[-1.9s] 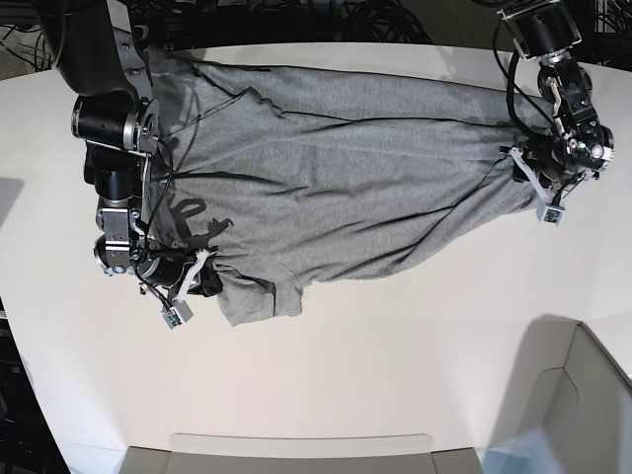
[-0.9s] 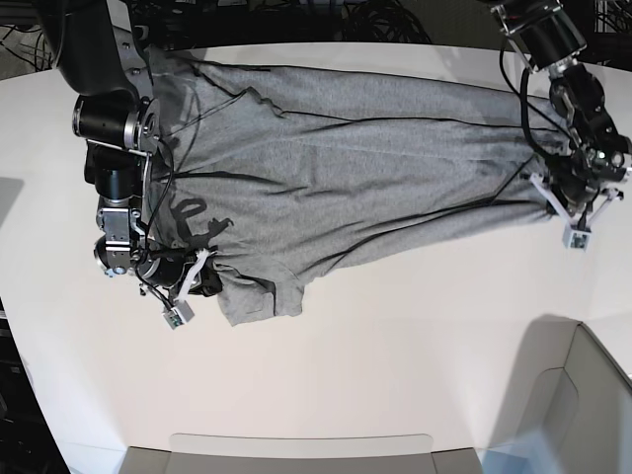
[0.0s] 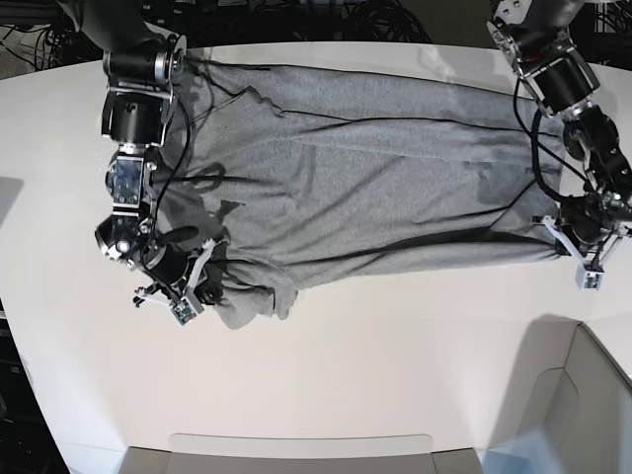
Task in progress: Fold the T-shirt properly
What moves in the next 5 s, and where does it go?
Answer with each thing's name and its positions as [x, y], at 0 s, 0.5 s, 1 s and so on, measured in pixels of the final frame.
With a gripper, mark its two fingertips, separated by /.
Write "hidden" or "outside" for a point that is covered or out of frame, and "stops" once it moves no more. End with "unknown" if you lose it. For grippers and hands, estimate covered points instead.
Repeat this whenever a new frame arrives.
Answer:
grey T-shirt: [334, 177] [341, 168] [341, 157] [331, 148] stops
robot's left gripper: [555, 242]/[554, 241] [564, 240]/[562, 239] [572, 219]/[570, 218] [571, 199]/[569, 198] [568, 190]/[567, 188] [562, 187]/[560, 186] [562, 188]/[560, 187] [556, 188]/[555, 187] stops
robot's right gripper: [210, 304]/[209, 304] [188, 282]/[187, 283] [171, 244]/[170, 244] [129, 216]/[128, 217] [144, 212]/[138, 215] [158, 235]/[144, 240] [167, 208]/[154, 213] [190, 212]/[177, 218] [196, 212]/[196, 212] [177, 235]/[177, 235] [200, 217]/[174, 230]

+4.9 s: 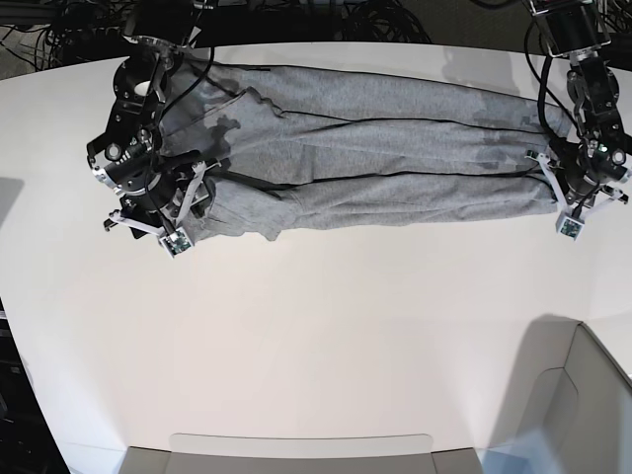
robot's left gripper: [556, 188]/[554, 187] [553, 187]/[551, 186] [553, 186]/[551, 185] [553, 187]/[551, 186] [553, 187]/[552, 186] [553, 187]/[552, 186] [547, 183]/[545, 182] [546, 184]/[545, 183] [546, 183]/[545, 182] [546, 184]/[545, 183] [548, 198]/[546, 197]
robot's right gripper: [197, 217]/[170, 230] [212, 211]/[188, 224] [208, 211]/[208, 211] [191, 231]/[191, 231] [146, 202]/[146, 202] [121, 190]/[112, 192] [183, 210]/[158, 220] [203, 197]/[179, 209] [226, 193]/[203, 208] [228, 193]/[221, 198] [212, 217]/[210, 218]

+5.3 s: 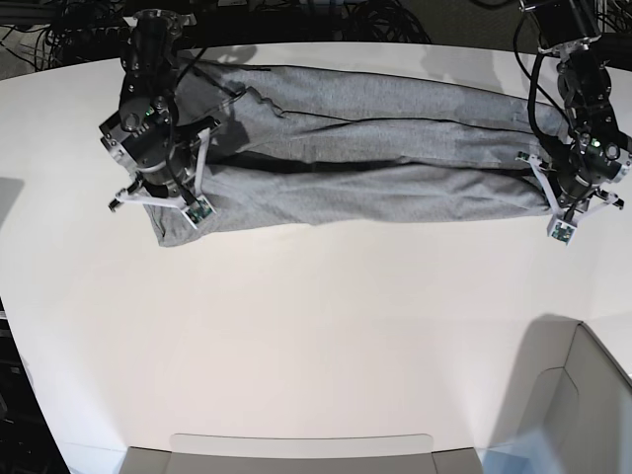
grey T-shirt: [329, 146] [326, 139] [324, 138] [322, 136] [322, 136] [322, 136] [322, 140] [338, 143] [358, 146] [364, 143] [371, 139]
robot's left gripper: [550, 193]/[548, 192] [569, 179]/[567, 178] [562, 156]/[561, 155] [571, 153]/[550, 142] [562, 182]/[536, 170] [546, 164]/[521, 156] [530, 150]/[510, 144] [529, 147]/[525, 146] [564, 150]/[561, 150] [597, 147]/[594, 146] [598, 166]/[595, 165]
robot's right gripper: [183, 185]/[181, 187] [146, 159]/[144, 159] [142, 159]/[140, 160] [137, 148]/[135, 149] [147, 137]/[128, 148] [147, 138]/[128, 149] [148, 138]/[129, 149] [152, 142]/[133, 153] [153, 146]/[134, 157] [152, 152]/[132, 162] [160, 151]/[141, 161]

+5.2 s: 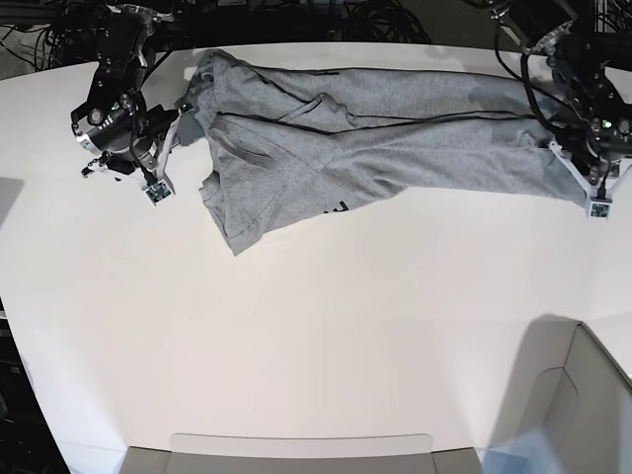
grey T-shirt: [373, 137] [372, 137] [371, 137] [369, 136] [369, 136] [364, 136] [356, 136] [350, 137] [344, 138] [342, 137] [339, 138]
robot's left gripper: [584, 161]/[580, 161] [578, 160]/[575, 159] [575, 153]/[571, 152] [568, 152]/[564, 151] [568, 152]/[564, 151] [552, 153]/[548, 152] [530, 158]/[526, 156] [474, 148]/[470, 146] [447, 165]/[443, 163] [437, 146]/[433, 145] [422, 142]/[418, 140]

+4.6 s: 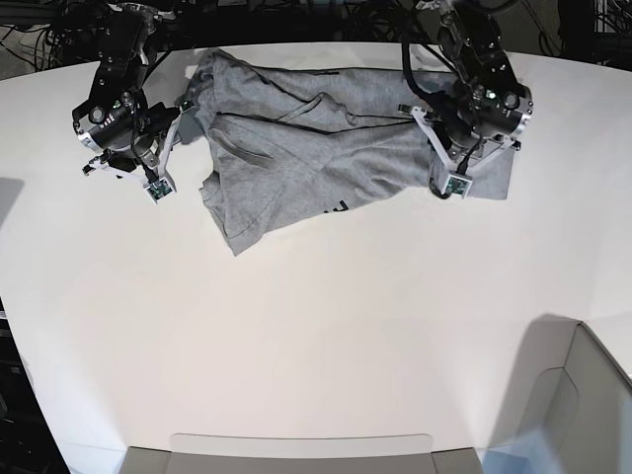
robot's left gripper: [436, 142]/[432, 140] [416, 143]/[412, 141] [389, 140]/[386, 138] [371, 142]/[352, 128] [398, 147]/[398, 146] [408, 140]/[407, 139] [390, 134]/[390, 133] [376, 145]/[375, 144] [398, 179]/[397, 178] [445, 149]/[444, 149] [460, 139]/[459, 138]
robot's right gripper: [164, 149]/[145, 160] [175, 147]/[156, 158] [175, 145]/[156, 156] [175, 145]/[156, 157] [173, 146]/[155, 157] [174, 148]/[155, 159] [173, 153]/[155, 164] [171, 165]/[152, 176] [170, 179]/[151, 190] [171, 181]/[152, 192] [195, 189]/[175, 198]

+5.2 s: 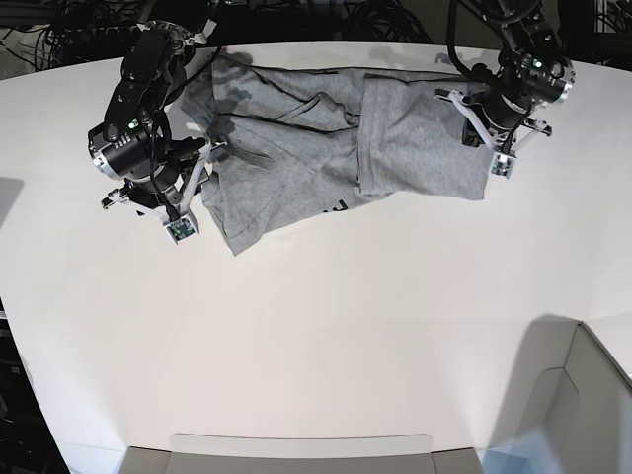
grey T-shirt: [335, 138] [335, 138] [335, 138] [335, 138] [335, 138] [335, 138] [335, 138] [336, 138] [336, 138] [316, 152] [284, 172]
robot's left gripper: [460, 138]/[459, 138] [459, 134]/[458, 134] [459, 134]/[458, 134] [459, 134]/[458, 134] [459, 135]/[458, 134] [457, 131]/[456, 130] stops
robot's right gripper: [194, 189]/[173, 199] [206, 185]/[186, 196] [207, 185]/[186, 196] [207, 184]/[187, 194] [246, 187]/[227, 199] [196, 163]/[177, 169] [225, 154]/[208, 159] [259, 150]/[244, 156] [257, 151]/[250, 154] [238, 172]/[234, 174] [179, 222]/[175, 223]

